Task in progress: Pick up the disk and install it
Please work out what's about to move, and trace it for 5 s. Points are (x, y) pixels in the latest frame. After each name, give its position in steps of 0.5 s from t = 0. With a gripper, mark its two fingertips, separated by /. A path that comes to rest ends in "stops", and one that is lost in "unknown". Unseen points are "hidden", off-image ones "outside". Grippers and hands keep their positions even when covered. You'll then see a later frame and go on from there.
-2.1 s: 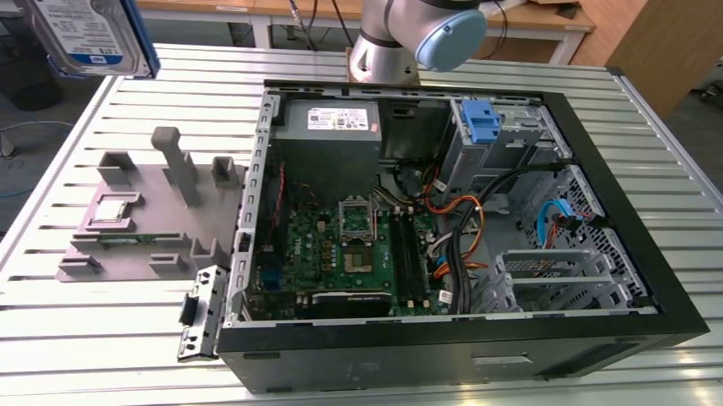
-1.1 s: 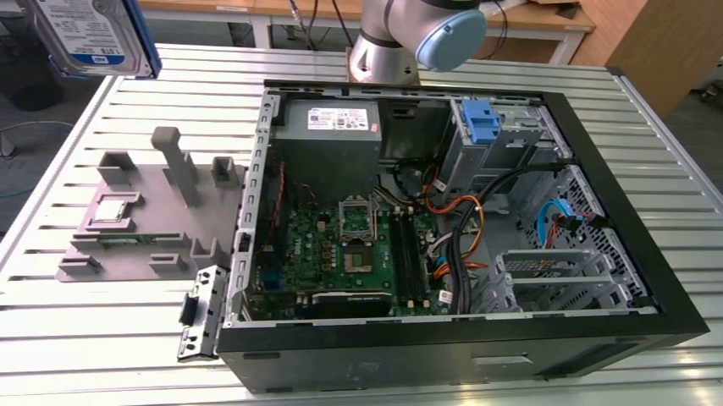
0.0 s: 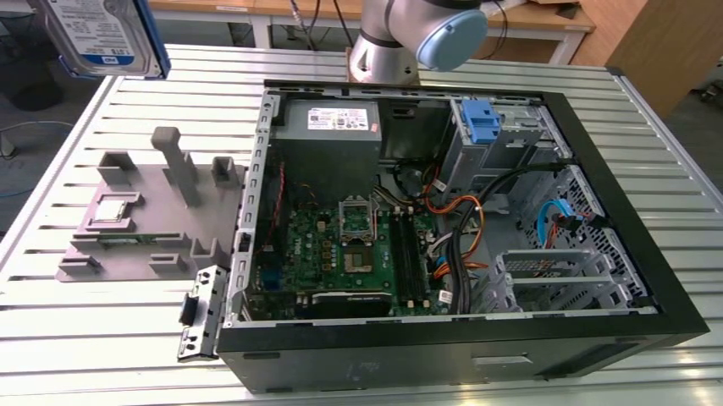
hard disk in blue caddy: (98, 19) (107, 19) (115, 20) (124, 20) (132, 20) (140, 21) (148, 21) (156, 21) (164, 21) (171, 21) (177, 21)

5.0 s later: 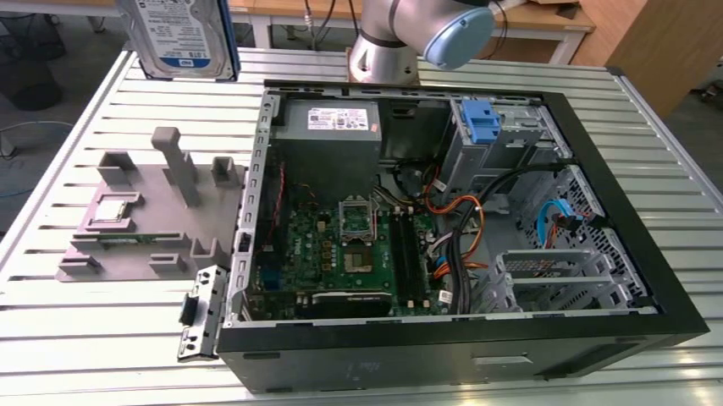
hard disk in blue caddy: (177, 21) (177, 21) (181, 22) (192, 22) (202, 23) (213, 23) (224, 23) (237, 23) (249, 23) (262, 23) (276, 24)

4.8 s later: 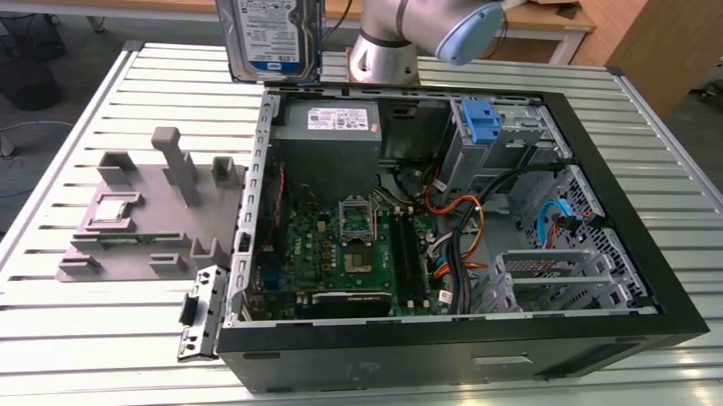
hard disk in blue caddy: (270, 24) (285, 24) (300, 25) (316, 25) (332, 25) (347, 26) (362, 26) (376, 26) (389, 27) (401, 27) (413, 27)

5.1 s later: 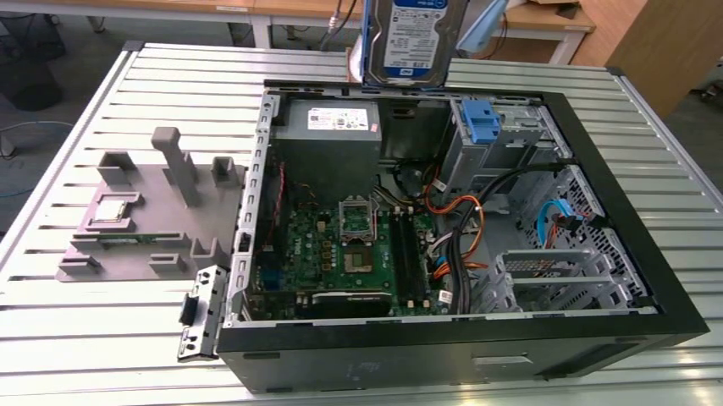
hard disk in blue caddy: (416, 27) (419, 28) (421, 32) (423, 38) (426, 44) (428, 51) (430, 58) (433, 67) (435, 75) (439, 85) (441, 95)
gripper: outside outside outside outside/(427, 3) outside/(429, 10) (427, 4)/(432, 17) (430, 11)/(434, 25) (433, 19)/(437, 34) (436, 28)/(440, 43) (439, 37)/(444, 53) (442, 47)/(447, 64)

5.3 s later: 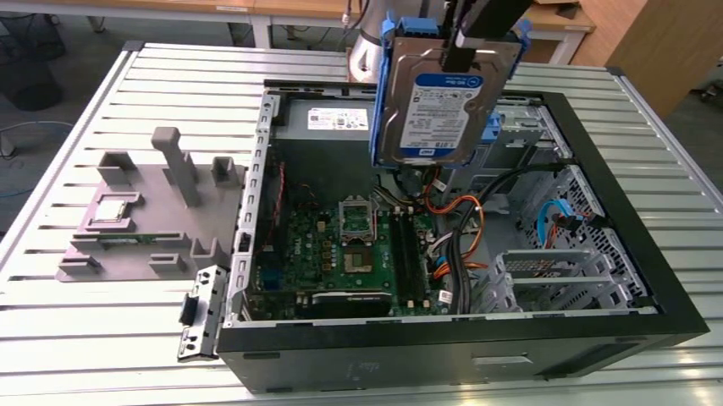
hard disk in blue caddy: (443, 101) (446, 114) (449, 127) (454, 141) (458, 156) (461, 169) (465, 181) (469, 194) (471, 198) (479, 197) (496, 197)
gripper: (444, 53)/(449, 71) (448, 64)/(454, 83) (452, 77)/(458, 97) (456, 90)/(463, 111) (460, 103)/(467, 126) (464, 116)/(472, 140) (468, 129)/(477, 155) (472, 140)/(480, 167) (473, 142)/(482, 170) (484, 143)/(494, 170) (503, 143)/(513, 170)

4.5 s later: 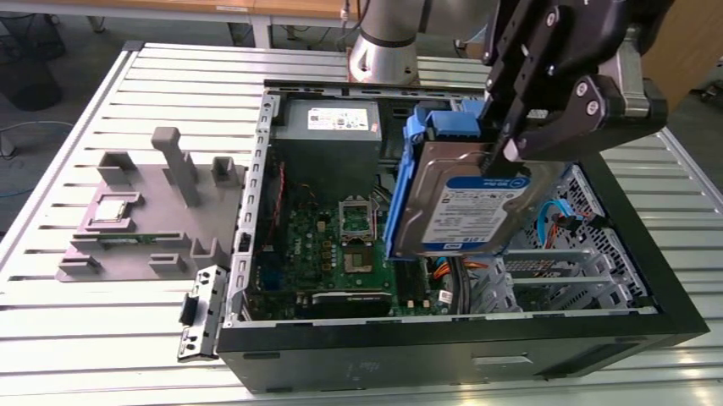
hard disk in blue caddy: (479, 197) (496, 197) (510, 197) (521, 198) (531, 198) (542, 198) (551, 200) (558, 203) (566, 206) (574, 209) (588, 212)
gripper: (484, 143)/(494, 170) (503, 143)/(513, 170) (513, 143)/(524, 170) (513, 143)/(524, 170) (525, 143)/(537, 170) (546, 143)/(559, 171) (564, 144)/(578, 171) (571, 148)/(585, 176) (575, 153)/(590, 181) (588, 156)/(604, 183) (615, 159)/(632, 186)

